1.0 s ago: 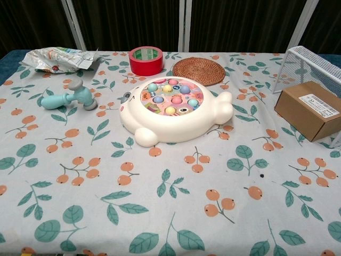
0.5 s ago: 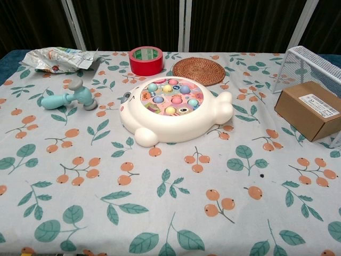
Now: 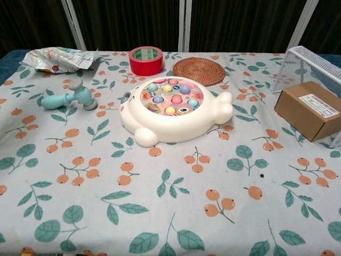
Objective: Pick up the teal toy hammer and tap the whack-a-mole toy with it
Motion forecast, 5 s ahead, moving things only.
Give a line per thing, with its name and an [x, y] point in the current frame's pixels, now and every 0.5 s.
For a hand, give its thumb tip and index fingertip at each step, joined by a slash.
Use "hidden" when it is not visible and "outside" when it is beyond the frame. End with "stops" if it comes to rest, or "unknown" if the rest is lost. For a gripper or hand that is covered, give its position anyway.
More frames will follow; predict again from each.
teal toy hammer: [71, 98] [71, 98] [71, 98] [71, 98] [71, 97] [72, 96] [76, 91] [93, 74] [123, 68] [136, 70] [138, 65]
five-fingered robot hand: outside [66, 101]/[76, 77] [70, 105]/[74, 81] [75, 105]/[75, 82] [76, 102]/[75, 83] [77, 99]/[75, 84] [82, 94]/[77, 86] [99, 79]/[93, 70] [129, 73]/[121, 62] [144, 75]/[133, 64] [145, 69]/[135, 60]

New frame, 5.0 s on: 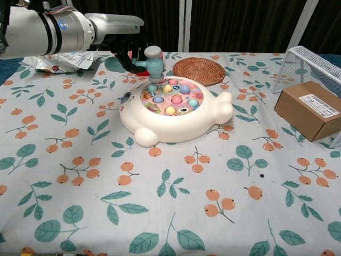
teal toy hammer: [138, 65] [152, 72] [161, 69] [171, 75] [151, 54] [86, 77] [88, 92] [89, 95] [85, 100] stops
five-fingered robot hand: [145, 69]/[135, 60] [158, 77]/[148, 66] [168, 74]/[158, 62] [177, 81]/[167, 69] [158, 59]/[149, 49] [94, 82]/[83, 72] [93, 97]/[80, 87] [90, 101]/[78, 88] [83, 106]/[71, 93] [80, 104]/[71, 81] outside

